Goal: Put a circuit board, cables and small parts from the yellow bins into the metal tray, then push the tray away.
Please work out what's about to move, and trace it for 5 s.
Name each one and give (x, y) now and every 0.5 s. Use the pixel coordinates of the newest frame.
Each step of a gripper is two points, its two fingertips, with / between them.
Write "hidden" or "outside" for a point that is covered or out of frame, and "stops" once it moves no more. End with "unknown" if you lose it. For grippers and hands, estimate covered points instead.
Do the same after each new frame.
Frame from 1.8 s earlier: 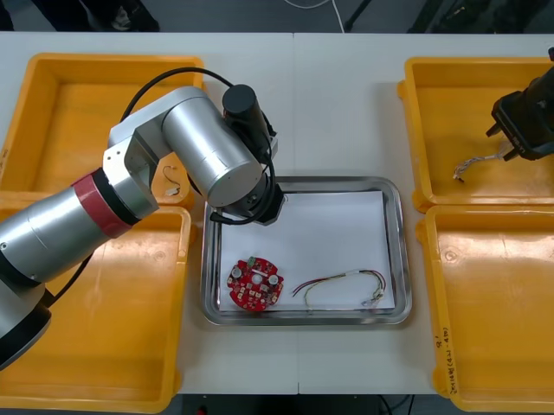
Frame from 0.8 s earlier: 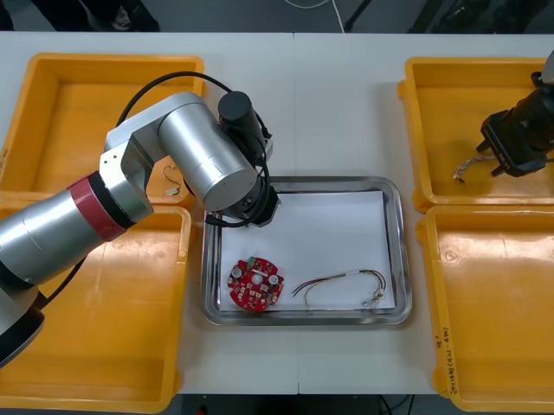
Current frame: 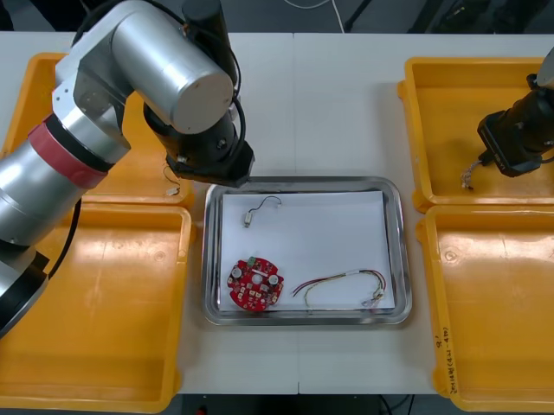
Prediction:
twisted grey and white cable: (493, 159) (492, 154) (511, 128) (516, 95) (469, 89) (420, 120) (389, 157) (362, 194) (347, 202) (346, 213) (347, 219)
left gripper: (201, 175)/(237, 181) (179, 141)/(216, 144) (156, 125)/(192, 123) (143, 130)/(177, 131) (142, 125)/(175, 125) (140, 132)/(172, 133) (138, 146)/(168, 148) (137, 157)/(164, 159) (141, 167)/(167, 169) (144, 170)/(170, 172) (146, 170)/(172, 172)
right gripper: (480, 158)/(484, 164) (482, 152)/(486, 158) (510, 121)/(515, 127) (517, 87)/(523, 94) (470, 83)/(476, 89) (425, 122)/(430, 127) (394, 165)/(398, 170) (363, 206)/(366, 211) (348, 209)/(350, 215) (345, 216)/(347, 221) (347, 221)/(348, 226)

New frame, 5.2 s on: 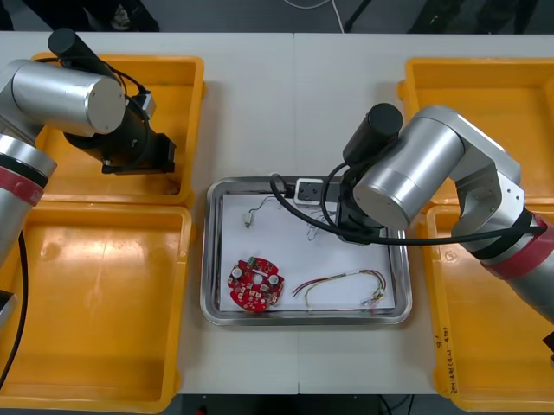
small silver motor with wire: (172, 182) (172, 182) (172, 182) (171, 182) (162, 180) (144, 172) (122, 168) (115, 161) stops
left gripper: (146, 169)/(172, 171) (149, 172)/(172, 173) (155, 173)/(169, 174) (161, 175)/(165, 176) (152, 166)/(157, 167) (131, 157)/(135, 158) (109, 156)/(113, 156) (101, 148)/(109, 149) (96, 145)/(114, 144) (88, 146)/(117, 144) (81, 153)/(113, 151)
right gripper: (348, 222)/(349, 227) (348, 224)/(349, 229) (351, 220)/(352, 235) (353, 215)/(355, 241) (356, 204)/(365, 229) (387, 168)/(404, 186) (471, 143)/(467, 167) (541, 159)/(530, 185) outside outside (552, 195)/(552, 219)

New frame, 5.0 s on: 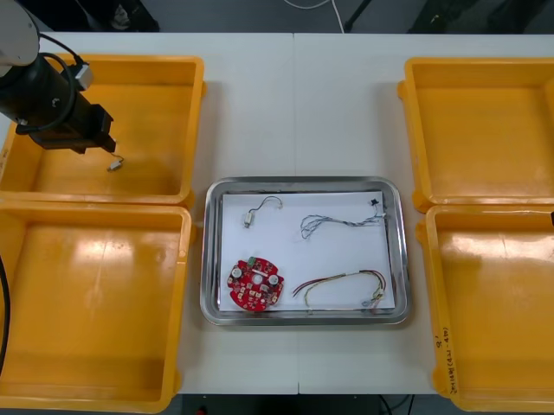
small silver motor with wire: (114, 159) (114, 159) (114, 159) hidden hidden hidden hidden hidden (106, 165) (109, 138) (130, 119)
left gripper: (81, 153)/(113, 151) (84, 156)/(114, 154) (89, 161)/(115, 160) (96, 167)/(119, 165) (103, 169)/(124, 167) (108, 171)/(126, 168) (113, 168)/(119, 165) (113, 168)/(119, 165) (104, 170)/(110, 169) (108, 143)/(114, 142) (138, 131)/(144, 129)

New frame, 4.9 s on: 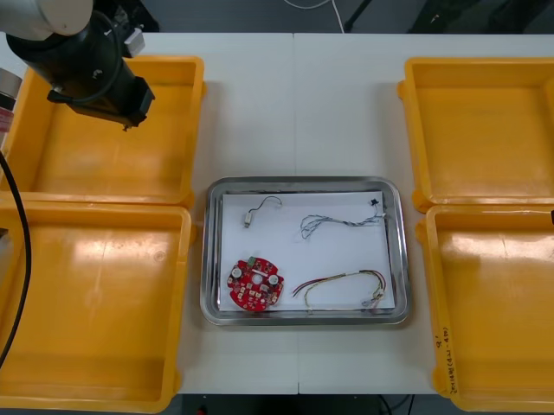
small silver motor with wire: (130, 119) hidden hidden hidden hidden hidden hidden hidden (260, 220) stops
left gripper: (129, 125)/(135, 124) (176, 153)/(182, 152) (224, 180)/(230, 180) (265, 207)/(271, 208) (272, 220)/(278, 222) (271, 222)/(277, 224) (267, 223)/(280, 226) (258, 222)/(282, 227) (226, 185)/(261, 189) (171, 170)/(208, 172) (115, 154)/(154, 154)
right gripper: (552, 192)/(552, 217) (552, 192)/(552, 217) (552, 192)/(552, 217) (552, 192)/(552, 217) (552, 192)/(552, 217) (552, 192)/(552, 217) (552, 192)/(552, 217) (552, 192)/(552, 217) (552, 192)/(552, 217) (542, 186)/(535, 211) (529, 181)/(518, 206)

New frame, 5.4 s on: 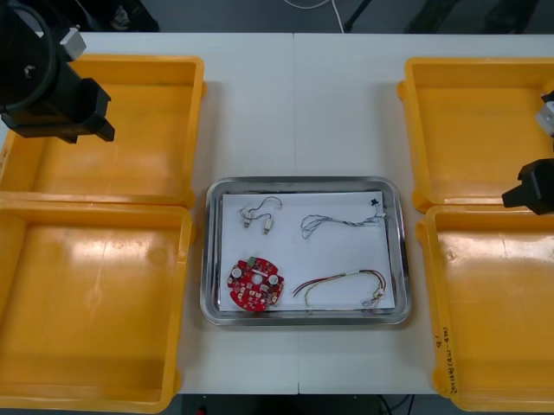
left gripper: (71, 142)/(111, 140) (58, 176)/(92, 173) (46, 210)/(74, 205) (40, 229)/(68, 223) (38, 239)/(66, 231) stops
right gripper: (519, 176)/(504, 201) (453, 189)/(440, 217) (386, 202)/(376, 233) (352, 234)/(346, 264) (329, 265)/(326, 294) (314, 288)/(312, 315) (306, 300)/(306, 325) (304, 304)/(304, 328) (301, 303)/(301, 326) (299, 300)/(299, 323) (300, 293)/(300, 316)

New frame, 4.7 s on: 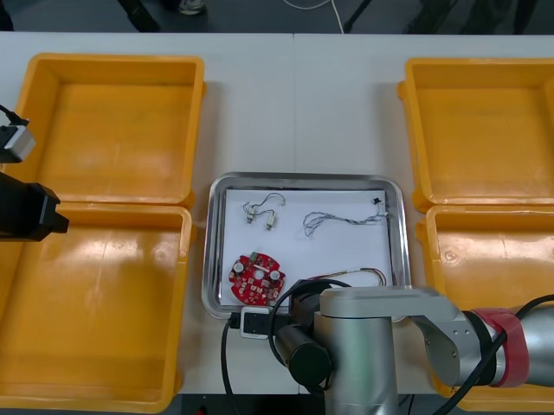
metal tray with white paper liner: (307, 247) (307, 238) (309, 226) (311, 214) (310, 203) (308, 186) (305, 169) (304, 153) (304, 138) (304, 124) (307, 110)
round red circuit board: (257, 279) (258, 270) (260, 257) (263, 245) (261, 233) (259, 216) (258, 198) (257, 181) (258, 165) (259, 151) (263, 138)
red, black and yellow cable: (343, 284) (344, 276) (345, 265) (346, 254) (344, 243) (341, 227) (338, 209) (336, 192) (335, 175) (335, 159) (339, 145)
twisted grey and white cable: (345, 218) (346, 210) (348, 200) (350, 190) (348, 180) (346, 166) (343, 150) (341, 135) (341, 120) (340, 105) (341, 93)
small silver motor with wire: (263, 207) (264, 198) (267, 188) (270, 178) (269, 167) (268, 152) (266, 136) (265, 122) (265, 108) (265, 95) (267, 84)
small silver motor with wire: (262, 216) (264, 207) (267, 196) (270, 185) (268, 174) (267, 160) (266, 144) (265, 130) (265, 116) (265, 103) (268, 91)
right gripper: (299, 298)/(299, 322) (300, 289)/(300, 312) (304, 276)/(303, 299) (307, 263)/(306, 286) (306, 251)/(305, 274) (304, 234)/(303, 256) (302, 215)/(301, 237) (302, 197)/(301, 218) (304, 179)/(303, 200) (305, 163)/(305, 183) (310, 149)/(310, 168)

